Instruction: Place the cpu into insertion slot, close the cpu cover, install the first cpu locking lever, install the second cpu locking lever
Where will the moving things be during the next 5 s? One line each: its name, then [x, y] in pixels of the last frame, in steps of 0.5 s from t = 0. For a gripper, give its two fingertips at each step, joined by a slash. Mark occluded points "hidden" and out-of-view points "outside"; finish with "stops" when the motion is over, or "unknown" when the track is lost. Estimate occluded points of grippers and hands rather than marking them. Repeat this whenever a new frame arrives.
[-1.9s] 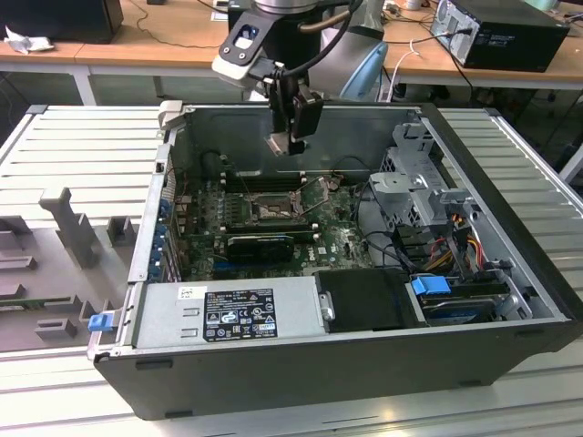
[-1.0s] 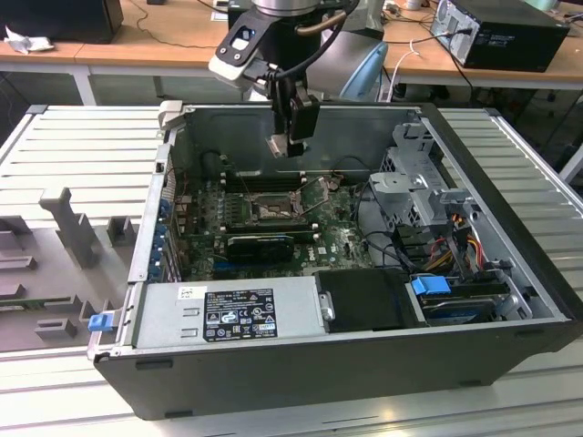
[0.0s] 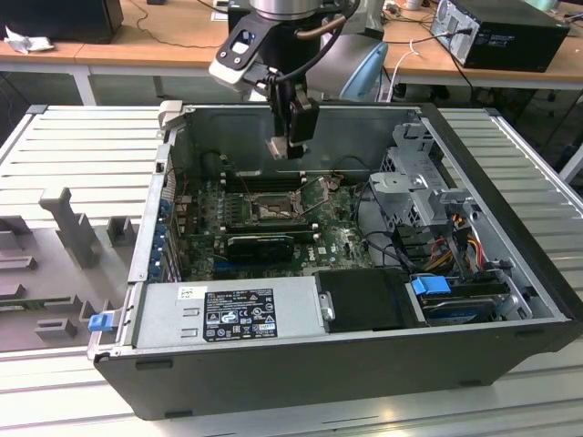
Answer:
silver CPU chip: [283, 147] [283, 147] [283, 149] [283, 150] [283, 153] [283, 156] [283, 159] [283, 162] [283, 164] stops
gripper: [293, 160]/[283, 141] [293, 161]/[283, 142] [293, 162]/[283, 143] [293, 163]/[283, 144] [292, 166]/[283, 147] [291, 170]/[284, 151] [291, 173]/[284, 154] [291, 176]/[284, 157] [290, 178]/[285, 159] stops

